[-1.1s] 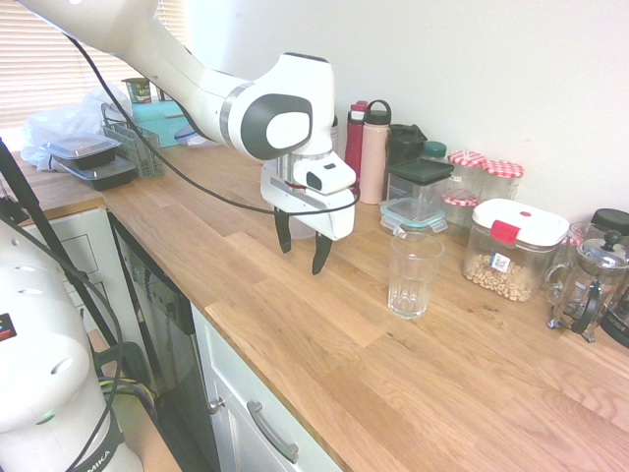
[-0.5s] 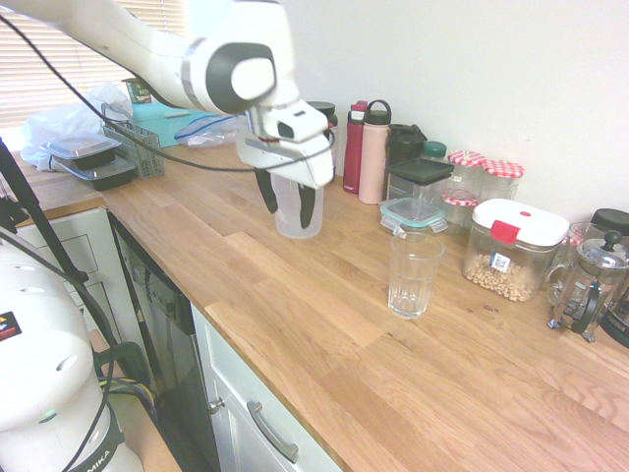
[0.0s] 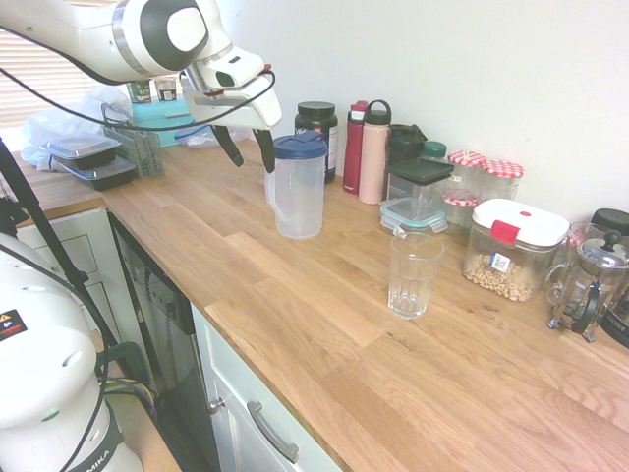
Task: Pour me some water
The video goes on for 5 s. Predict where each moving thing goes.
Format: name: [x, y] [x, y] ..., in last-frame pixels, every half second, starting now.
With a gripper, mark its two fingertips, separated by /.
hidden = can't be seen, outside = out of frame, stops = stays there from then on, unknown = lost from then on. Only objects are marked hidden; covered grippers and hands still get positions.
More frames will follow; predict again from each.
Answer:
clear plastic pitcher with blue lid: [298, 186] [298, 186] [300, 185] [303, 183] [294, 174] [277, 166] [275, 194] [315, 233] [361, 256] [397, 265] [434, 273]
gripper: [269, 167]/[240, 162] [293, 179]/[266, 173] [298, 184]/[273, 179] [291, 183]/[278, 181] [283, 179]/[280, 179] [256, 165]/[253, 164] [244, 200]/[240, 199] [265, 231]/[260, 228] [364, 260]/[355, 259] [425, 250]/[417, 249] [440, 232]/[431, 232]

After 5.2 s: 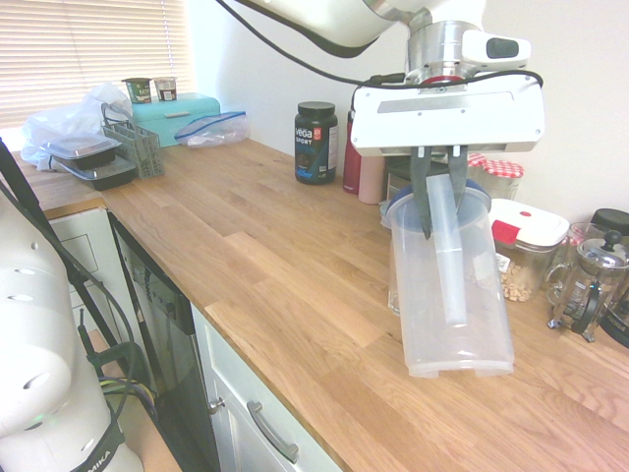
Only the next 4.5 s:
clear plastic pitcher with blue lid: [448, 276] [441, 270] [417, 253] [363, 235] [309, 200] [286, 172] [286, 183] [288, 188] stops
gripper: [443, 225]/[435, 225] [435, 224]/[427, 225] [419, 188]/[411, 188] [361, 217]/[353, 216] [295, 184]/[289, 182] [266, 165]/[262, 164] [260, 177]/[257, 175] [265, 182]/[262, 180] [271, 183]/[265, 179] [246, 181]/[231, 172]

